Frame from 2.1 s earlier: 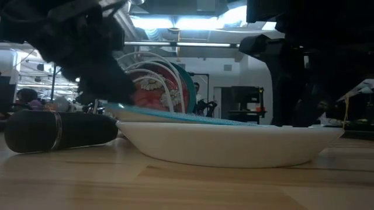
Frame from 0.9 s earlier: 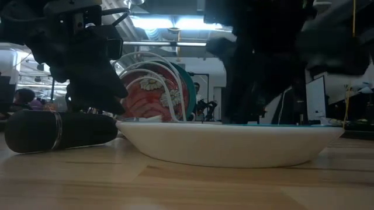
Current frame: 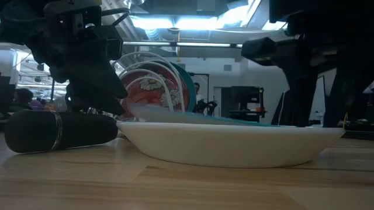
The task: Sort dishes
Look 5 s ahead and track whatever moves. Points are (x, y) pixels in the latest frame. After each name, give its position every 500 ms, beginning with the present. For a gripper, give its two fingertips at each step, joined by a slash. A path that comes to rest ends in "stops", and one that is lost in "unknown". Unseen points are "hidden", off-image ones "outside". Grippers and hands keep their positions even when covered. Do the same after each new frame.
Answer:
blue patterned plate: (220, 124) (209, 117) (208, 117) (207, 123) (206, 123) (205, 124) (201, 118) (191, 102) (181, 87) (166, 43) (151, 0)
robot's left gripper: (122, 110)/(123, 96) (125, 107)/(126, 92) (128, 91)/(129, 73) (132, 102)/(137, 87) (136, 105)/(143, 89) (132, 117)/(141, 101) (146, 125)/(154, 106) (153, 108)/(154, 105) (151, 84)/(151, 82) (147, 25)/(147, 23) (133, 9)/(133, 8)
robot's right gripper: (314, 127)/(294, 123) (293, 142)/(274, 135) (288, 141)/(271, 134) (285, 139)/(268, 133) (282, 139)/(265, 132) (280, 138)/(263, 131) (261, 136)/(247, 129) (254, 133)/(241, 127) (233, 75)/(222, 72) outside outside

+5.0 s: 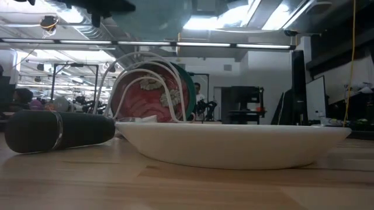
blue patterned plate: (151, 0) (145, 38) (140, 76) (147, 89) (147, 94) (145, 95) stops
robot's left gripper: (133, 9)/(133, 8) (131, 42)/(131, 42) (123, 71)/(124, 71) (130, 89)/(130, 89) (128, 91)/(128, 90) (122, 81)/(122, 81) (115, 55)/(115, 52) (104, 32)/(100, 19) (116, 32)/(112, 8) (115, 76)/(115, 49) (112, 27)/outside
robot's right gripper: outside outside outside outside outside (209, 9)/(207, 7) (208, 8)/(206, 7) (239, 45)/(231, 44) (309, 62)/(291, 61) (367, 60)/(328, 58) (348, 104)/(319, 95)

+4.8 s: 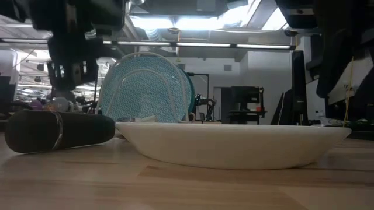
robot's left gripper: (113, 56)/(111, 22) (117, 3)/outside (134, 15)/(105, 5) (135, 89)/(105, 102) (133, 106)/(103, 121) (137, 116)/(114, 128) (143, 130)/(125, 142) (136, 137)/(134, 139) (135, 137)/(134, 138) stops
robot's right gripper: (343, 94)/(315, 87) (347, 102)/(317, 93) (335, 5)/(310, 14) (333, 38)/(331, 39) (333, 79)/(333, 84) (293, 108)/(296, 116) (281, 118)/(286, 125) (265, 125)/(271, 135) (262, 123)/(269, 134) (273, 124)/(279, 136) (283, 126)/(285, 137)

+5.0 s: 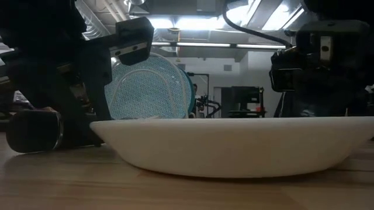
white plate: (236, 145) (226, 143) (216, 140) (207, 138) (202, 137) (193, 127) (184, 115) (177, 104) (178, 95) (185, 69) (182, 72)
robot's left gripper: (133, 139)/(132, 140) (137, 133)/(136, 134) (131, 133)/(130, 134) (128, 132)/(128, 133) (126, 129)/(126, 130) (125, 128)/(124, 129) (126, 131)/(124, 132) (128, 128)/(125, 132) (131, 122)/(119, 132) (142, 77)/(129, 86) (140, 83)/(128, 92)
robot's right gripper: (283, 126)/(285, 137) (287, 125)/(287, 136) (279, 123)/(279, 133) (245, 114)/(246, 123) (253, 116)/(253, 126) (233, 115)/(235, 123) (207, 74)/(208, 84) (201, 63)/(202, 71) (200, 61)/(200, 67) (195, 39)/(195, 44) (195, 44)/(195, 48)

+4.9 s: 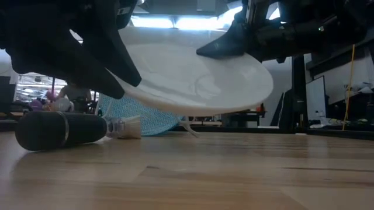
white plate: (182, 71) (183, 80) (180, 70) (176, 32) (179, 0) (175, 9) (173, 47) (167, 78) (163, 91) stops
robot's left gripper: (140, 83)/(129, 92) (119, 102)/(107, 111) (99, 39)/(86, 36) outside outside outside outside outside outside stops
robot's right gripper: (195, 42)/(195, 46) (197, 56)/(198, 60) (195, 49)/(196, 52) (195, 2)/(195, 6) outside outside (183, 15)/(183, 15) (172, 48)/(173, 48) (167, 64)/(167, 64) (167, 65)/(168, 64) (166, 60)/(168, 59)

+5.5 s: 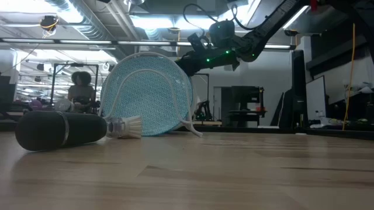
robot's left gripper: (108, 0)/outside outside outside (71, 21)/(71, 19) (77, 8)/(77, 7) (90, 37)/(90, 37) (92, 43)/(91, 43) stops
robot's right gripper: (166, 60)/(168, 59) (163, 46)/(165, 45) (164, 19)/(164, 19) (188, 1)/(184, 2) outside outside outside (257, 26)/(257, 27) (268, 54)/(268, 55) (276, 43)/(273, 45) (289, 34)/(284, 38)

